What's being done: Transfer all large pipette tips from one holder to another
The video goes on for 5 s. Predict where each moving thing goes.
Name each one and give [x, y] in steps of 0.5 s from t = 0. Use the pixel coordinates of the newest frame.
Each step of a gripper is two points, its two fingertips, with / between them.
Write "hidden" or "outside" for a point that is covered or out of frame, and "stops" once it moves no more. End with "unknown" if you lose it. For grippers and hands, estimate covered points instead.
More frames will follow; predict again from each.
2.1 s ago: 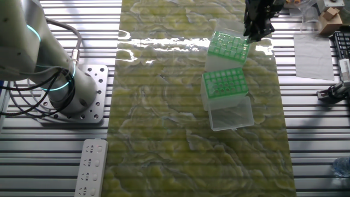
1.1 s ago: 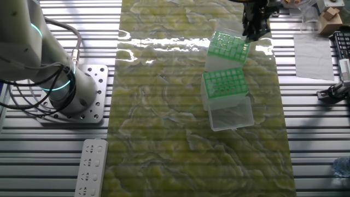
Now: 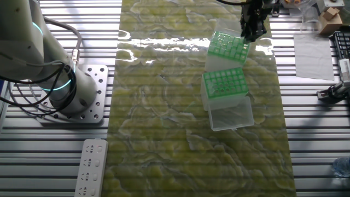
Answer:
large clear pipette tip: [238, 50] [239, 50] [240, 48] [244, 42] [250, 35] [251, 33] [252, 33] [249, 33] [245, 33] [237, 45] [229, 57]
gripper: [243, 38]/[245, 43] [244, 40]/[245, 42] [245, 37]/[246, 39] [251, 32]/[252, 34] [260, 22]/[260, 24] [259, 23]/[260, 25] [260, 23]/[261, 26] [258, 22]/[259, 24] [254, 22]/[255, 24] [247, 34]/[248, 36] [233, 49]/[234, 51]

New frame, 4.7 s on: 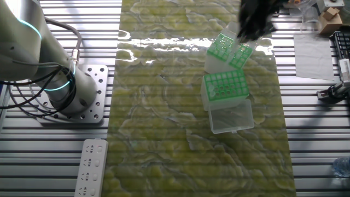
large clear pipette tip: [232, 53] [226, 59] [220, 66] [218, 68] [217, 69] [216, 71] [216, 69] [216, 68] [216, 69] [215, 70] [214, 72]
gripper: [238, 43]/[239, 46] [229, 53]/[230, 55] [226, 55]/[227, 58] [222, 59]/[223, 61] [223, 58]/[224, 61] [223, 58]/[224, 61] [222, 57]/[224, 60] [223, 54]/[224, 57] [222, 55]/[223, 58] [221, 55]/[222, 58] [218, 58]/[219, 60]

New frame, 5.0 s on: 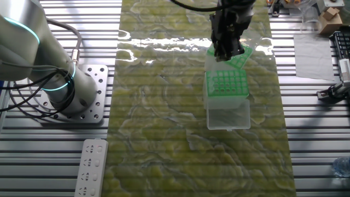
large clear pipette tip: [214, 72] [212, 91] stops
gripper: [218, 58]/[219, 60] [219, 52]/[223, 62] [231, 44]/[234, 50] [236, 37]/[239, 42] [239, 38]/[241, 43] [240, 40]/[242, 45] [244, 49]/[247, 53] [242, 52]/[246, 56] [243, 53]/[246, 57] [240, 54]/[243, 59] [240, 53]/[243, 58]

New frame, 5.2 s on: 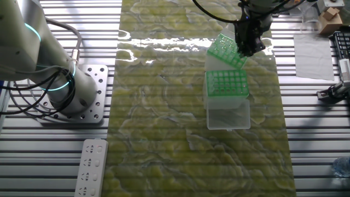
large clear pipette tip: [234, 62] [232, 60] [231, 57] [230, 55] [229, 54] [227, 52] [226, 50] [225, 47] [226, 44] [228, 40] [229, 37]
gripper: [240, 54]/[242, 57] [240, 52]/[241, 54] [240, 47]/[241, 49] [239, 46]/[241, 48] [238, 44]/[240, 46] [238, 43]/[239, 45] [236, 42]/[237, 44] [234, 39]/[235, 41] [236, 34]/[237, 36] [238, 30]/[240, 32] [240, 26]/[241, 28]

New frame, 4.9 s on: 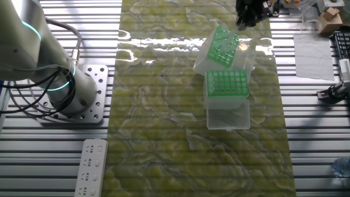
clear pipette tip box with green rack: [224, 53] [224, 53] [221, 53] [218, 52] stops
large clear pipette tip: [229, 38] [230, 36] [229, 34] [229, 34] [227, 37] [230, 50] [232, 62] [234, 68] [236, 72] [236, 76] [236, 76]
gripper: [239, 27]/[241, 29] [240, 25]/[241, 28] [240, 24]/[241, 27] [239, 25]/[240, 27] [238, 27]/[239, 29] [242, 39]/[243, 42] [244, 50]/[245, 53] [246, 56]/[248, 59] [248, 58]/[250, 60] [247, 62]/[249, 64] [248, 62]/[249, 64]

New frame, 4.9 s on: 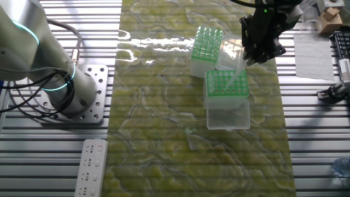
large clear pipette tip: [236, 76] [236, 76] [235, 76] [233, 77] [231, 78] [220, 97] stops
gripper: [248, 61]/[250, 64] [246, 62]/[248, 65] [246, 62]/[248, 65] [242, 64]/[244, 66] [240, 66]/[242, 68] [240, 64]/[244, 70] [240, 57]/[243, 62] [240, 47]/[243, 53] [236, 36]/[238, 41] [231, 37]/[232, 43] [229, 40]/[230, 45]

